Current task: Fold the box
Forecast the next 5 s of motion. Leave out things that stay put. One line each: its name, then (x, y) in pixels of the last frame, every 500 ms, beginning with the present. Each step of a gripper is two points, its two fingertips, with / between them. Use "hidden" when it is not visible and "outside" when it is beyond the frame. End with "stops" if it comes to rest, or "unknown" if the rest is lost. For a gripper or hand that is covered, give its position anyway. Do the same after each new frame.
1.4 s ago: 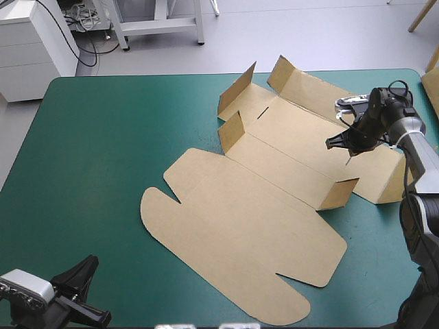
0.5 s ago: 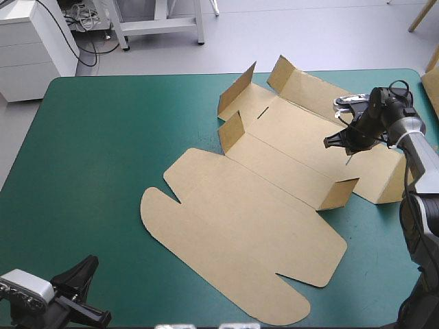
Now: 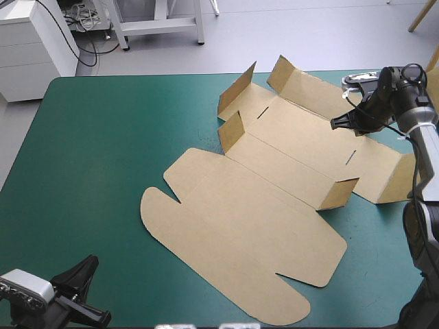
brown cardboard box: (282, 188) (282, 188) (282, 188) (282, 188) (282, 188) (282, 188) (282, 188) (282, 188) (282, 188) (285, 192) (293, 200)
right gripper: (356, 134)/(370, 132) (359, 152)/(376, 152) (361, 170)/(382, 173) (359, 186)/(383, 191) (349, 196)/(376, 205) (341, 189)/(366, 200) (333, 189)/(355, 199) (331, 192)/(348, 200) (331, 198)/(339, 201) (335, 195)/(340, 197) (347, 173)/(351, 173)

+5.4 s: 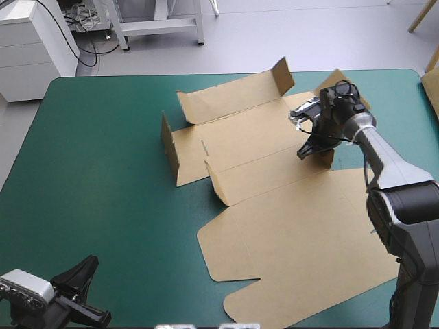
brown cardboard box: (283, 195) (251, 209) (220, 222) stops
left gripper: (91, 256)/(97, 258) (91, 256)/(97, 258) (92, 256)/(97, 258) (93, 256)/(98, 258) (93, 256)/(99, 259) (93, 256)/(99, 259) (93, 256)/(99, 259) (93, 256)/(99, 259) (90, 253)/(99, 256) (81, 244)/(101, 249) (72, 236)/(103, 242)
right gripper: (322, 154)/(326, 152) (274, 161)/(276, 158) (226, 168)/(227, 164) (225, 167)/(226, 163) (221, 157)/(222, 146) (225, 128)/(234, 112) (259, 116)/(277, 101) (323, 182)/(335, 172) (353, 241)/(358, 236) (350, 252)/(355, 247) (348, 264)/(352, 259)

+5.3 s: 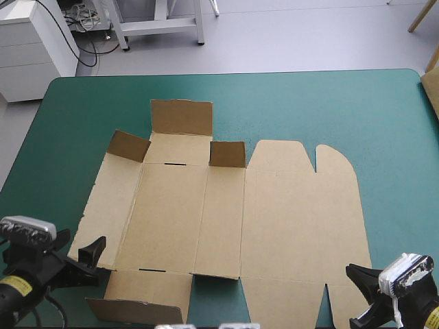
brown cardboard box: (222, 221) (222, 221) (222, 221) (222, 221) (222, 221) (222, 221) (224, 221) (226, 219) (231, 218) (236, 216) (241, 215)
left gripper: (67, 231)/(104, 239) (109, 217)/(103, 240) (80, 209)/(77, 226) (92, 215)/(85, 223) (111, 216)/(105, 220) (121, 216)/(117, 219) (118, 217)/(115, 219) (121, 209)/(119, 211) (143, 185)/(140, 186) (164, 161)/(163, 159) (186, 136)/(185, 133)

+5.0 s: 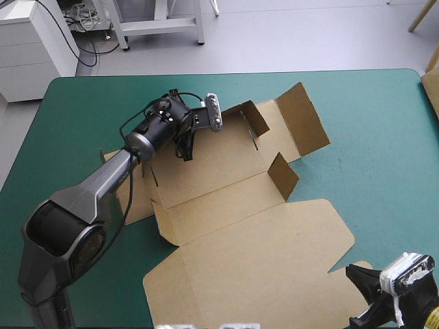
brown cardboard box: (241, 215) (241, 219) (237, 226) (236, 234) stops
left gripper: (187, 136)/(185, 133) (193, 141)/(191, 138) (204, 153)/(204, 149) (206, 165)/(206, 162) (209, 169)/(209, 165) stops
right gripper: (346, 271)/(350, 265) (346, 271)/(351, 265) (347, 270)/(351, 264) (353, 263)/(362, 257) (351, 263)/(371, 252) (347, 248)/(374, 235) (346, 206)/(375, 197) (341, 175)/(370, 168) (328, 159)/(357, 152) (316, 142)/(344, 136) (316, 151)/(342, 144)

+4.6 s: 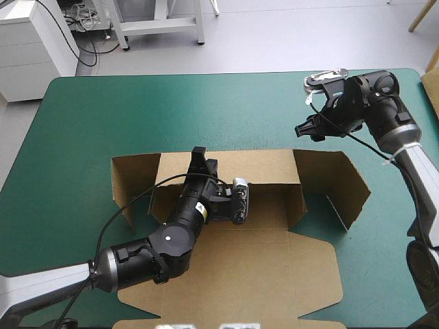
brown cardboard box: (236, 236) (234, 237) (234, 239) (234, 240) (234, 240) (234, 240) (233, 238) (232, 237) (230, 236) (226, 236) (224, 236)
right gripper: (313, 138)/(341, 133) (317, 154)/(342, 148) (314, 182)/(334, 174) (315, 197)/(331, 187) (320, 201)/(337, 189) (323, 204)/(340, 191) (317, 177)/(335, 166) (310, 149)/(330, 141) (307, 143)/(328, 135) (310, 167)/(330, 159) (311, 196)/(328, 188)

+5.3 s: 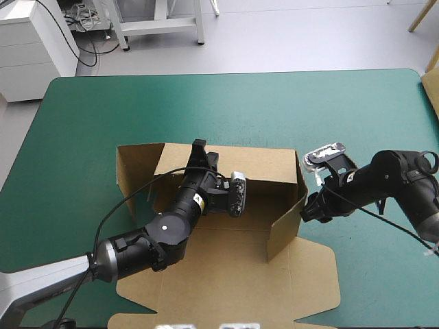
brown cardboard box: (223, 236) (222, 236) (218, 235) (213, 234) (216, 233) (231, 232) (242, 228) (252, 222) (257, 217) (257, 208) (256, 203)
left gripper: (208, 163)/(208, 160) (208, 163)/(208, 160) (206, 162)/(206, 159) (203, 162)/(203, 158) (205, 167)/(205, 159) (213, 186)/(217, 163) (214, 190)/(220, 158) (206, 182)/(211, 145) (149, 167)/(155, 145) (120, 213)/(119, 204) (94, 257)/(97, 258)
right gripper: (309, 216)/(324, 208) (291, 218)/(304, 204) (282, 211)/(295, 200) (274, 204)/(287, 197) (271, 195)/(282, 191) (278, 184)/(286, 181) (287, 177)/(294, 175) (298, 169)/(303, 167) (303, 151)/(308, 150) (299, 136)/(303, 135) (295, 131)/(299, 131)

